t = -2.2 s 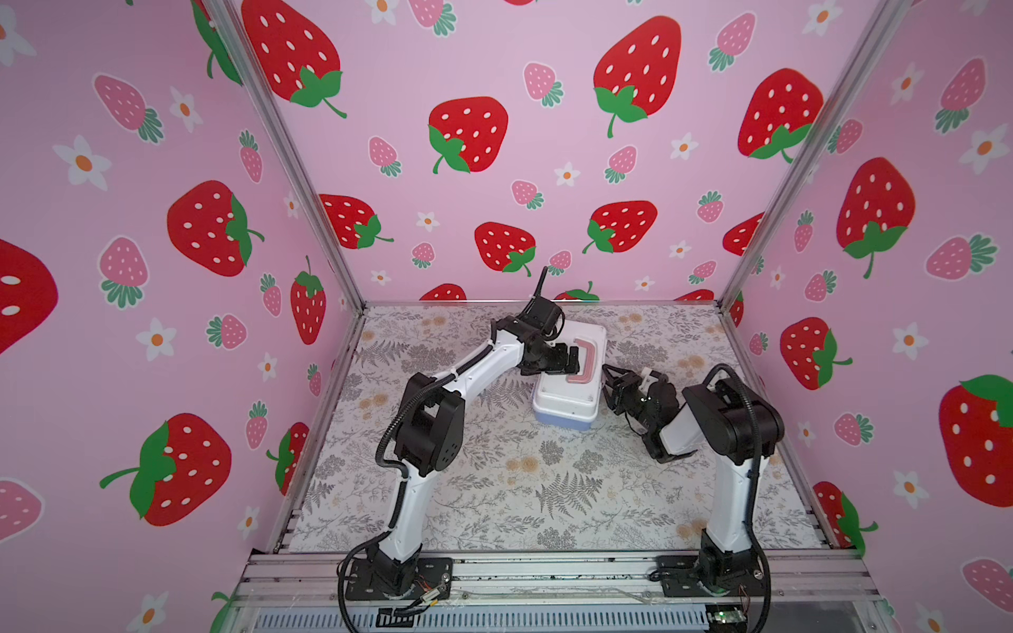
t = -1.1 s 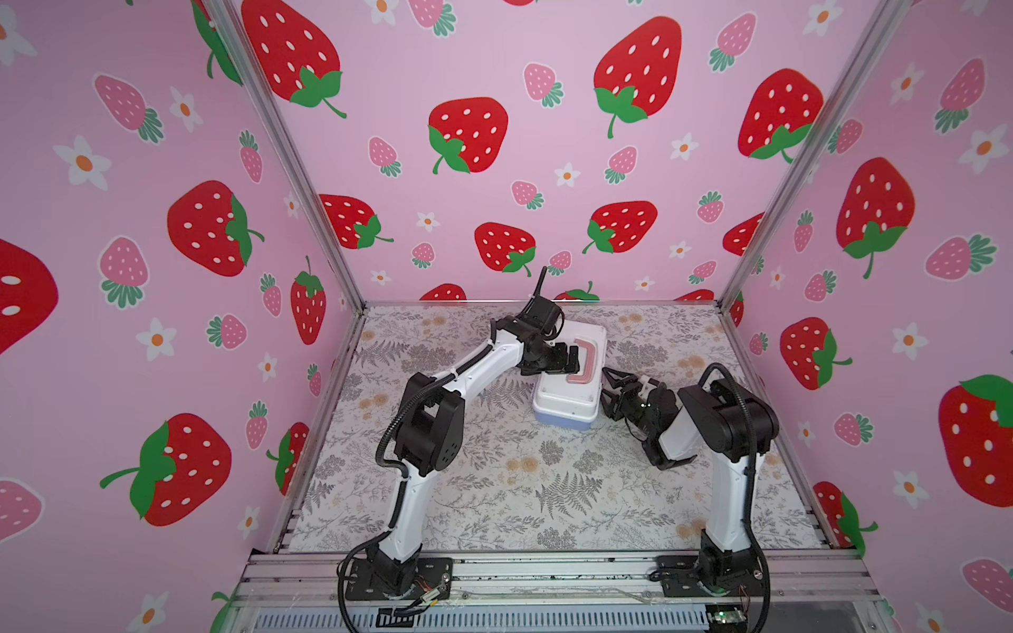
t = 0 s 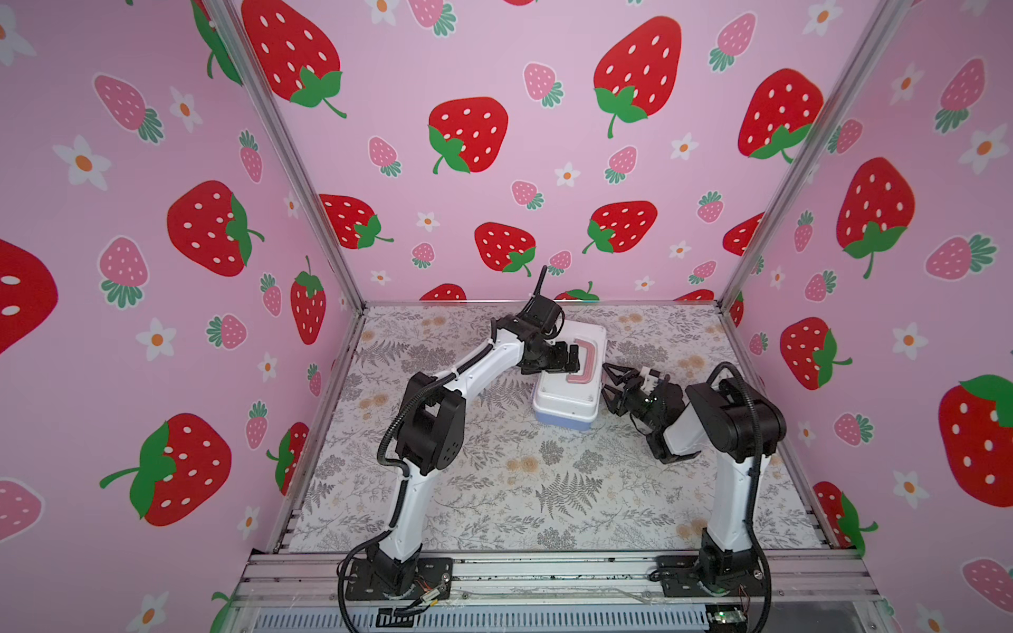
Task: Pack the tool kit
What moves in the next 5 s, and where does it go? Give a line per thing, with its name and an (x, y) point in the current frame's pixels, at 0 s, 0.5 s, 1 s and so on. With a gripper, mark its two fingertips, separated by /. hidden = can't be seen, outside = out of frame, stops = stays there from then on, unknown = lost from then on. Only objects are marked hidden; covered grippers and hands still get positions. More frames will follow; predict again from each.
white and blue toolbox with pink handle: (570, 375) (571, 375) (575, 376) (586, 378) stops
robot's right gripper: (603, 365)/(598, 384) (604, 366)/(599, 383) (608, 368)/(604, 384) (615, 365)/(620, 383) stops

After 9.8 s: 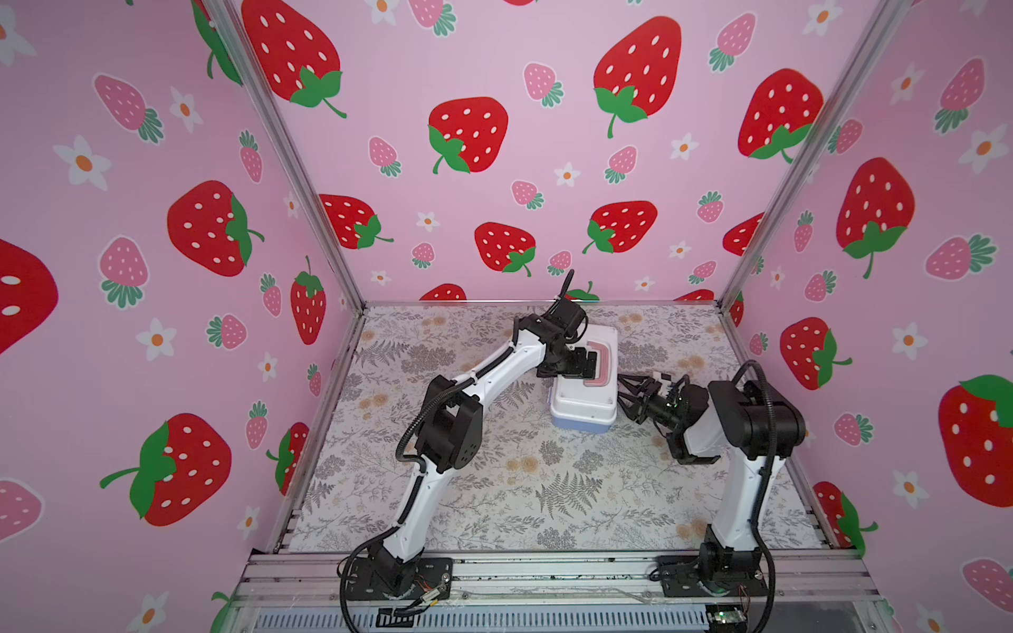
robot's right gripper: (616, 376)/(612, 392) (618, 379)/(614, 393) (622, 374)/(620, 385) (620, 369)/(620, 383) (621, 369)/(619, 381) (622, 366)/(618, 382) (625, 364)/(624, 381) stops

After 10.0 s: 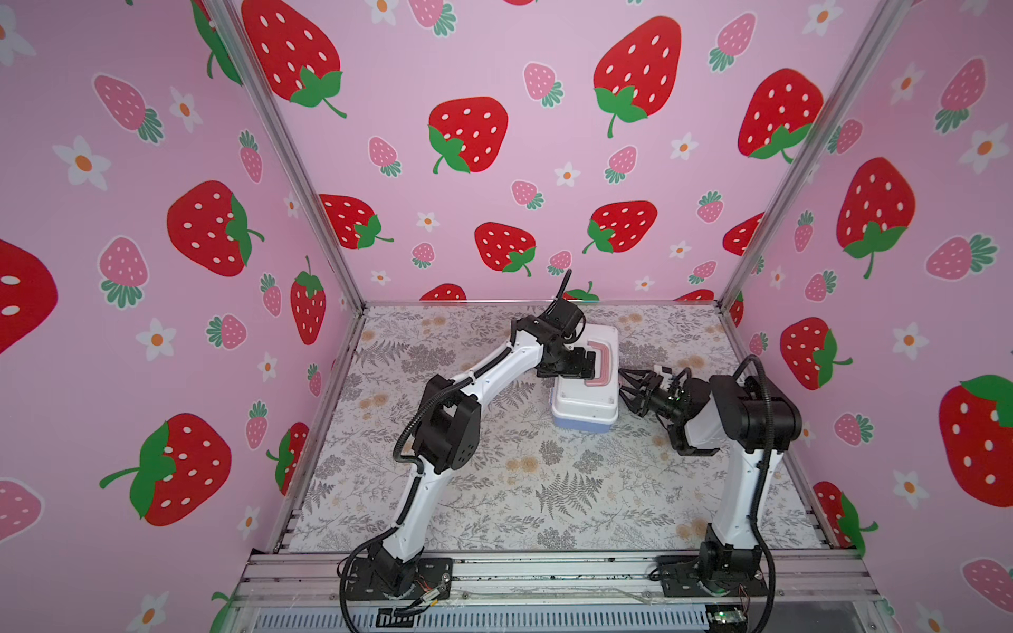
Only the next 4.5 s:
robot's left gripper: (561, 376)/(594, 377) (561, 376)/(595, 377) (561, 376)/(595, 377) (560, 376)/(594, 377) (559, 376)/(592, 376) (560, 376)/(593, 377) (560, 376)/(593, 377) (557, 376)/(591, 377) (457, 340)/(499, 341) (416, 390)/(454, 392)
robot's right gripper: (618, 371)/(614, 386) (626, 366)/(621, 380) (624, 369)/(620, 381) (621, 368)/(619, 379) (621, 370)/(622, 378) (616, 368)/(620, 375) (615, 366)/(617, 371) (614, 366)/(616, 374) (668, 350)/(701, 360) (673, 389)/(710, 397)

